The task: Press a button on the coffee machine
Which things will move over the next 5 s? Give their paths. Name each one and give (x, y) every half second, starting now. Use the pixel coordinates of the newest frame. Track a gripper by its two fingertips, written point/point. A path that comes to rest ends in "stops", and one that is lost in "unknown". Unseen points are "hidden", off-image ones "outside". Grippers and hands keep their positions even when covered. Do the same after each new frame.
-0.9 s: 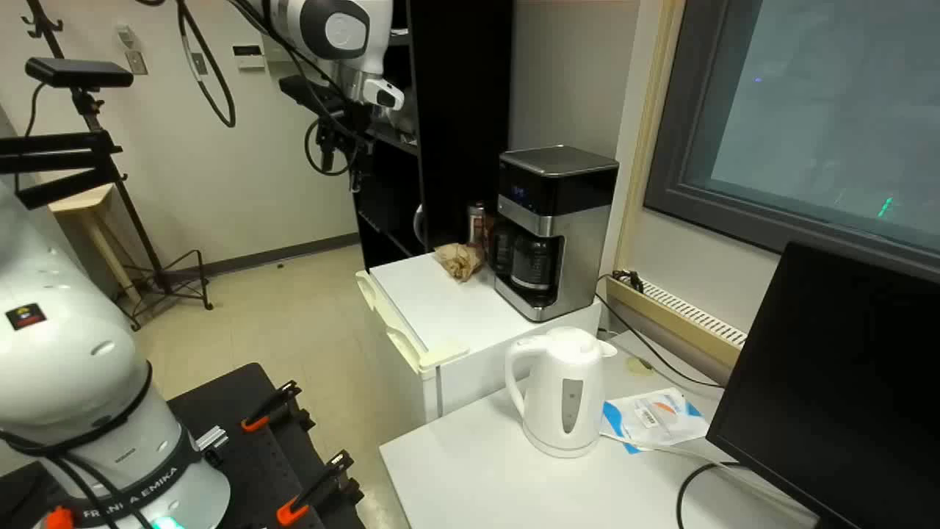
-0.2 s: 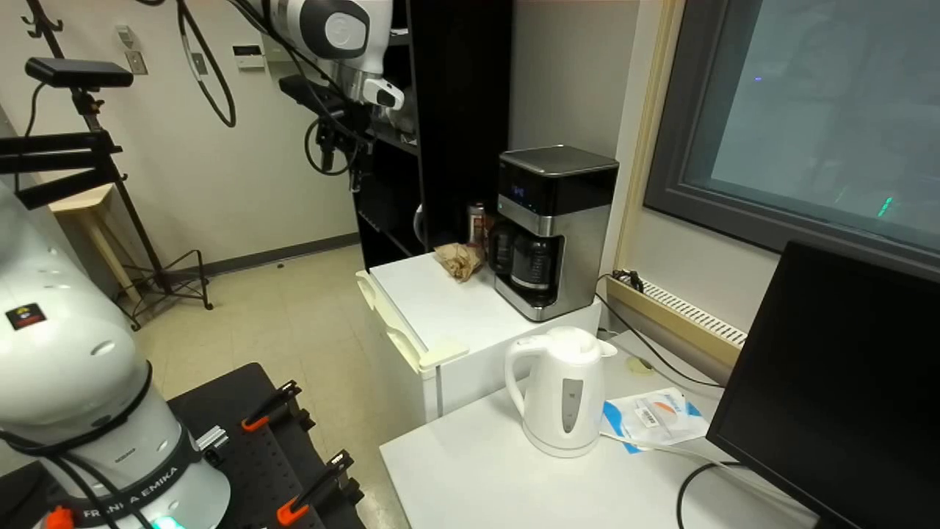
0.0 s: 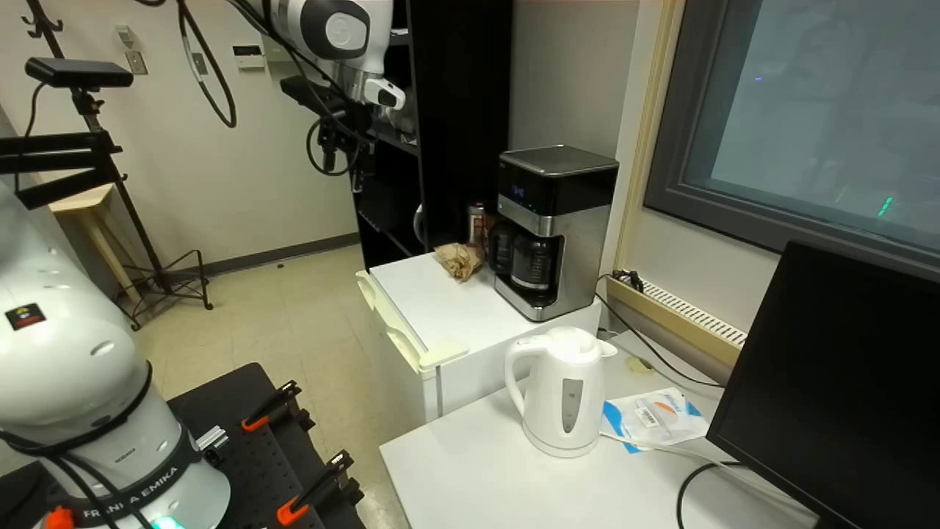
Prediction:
gripper: (357, 192)/(331, 174) (391, 199)/(362, 189) (436, 197)/(404, 200) (462, 198)/(442, 207) (474, 202)/(471, 204) (488, 203)/(487, 204) (499, 205)/(498, 206) (506, 208)/(506, 208) (514, 209)/(514, 210) (520, 209)/(519, 209) (523, 211)/(523, 212)

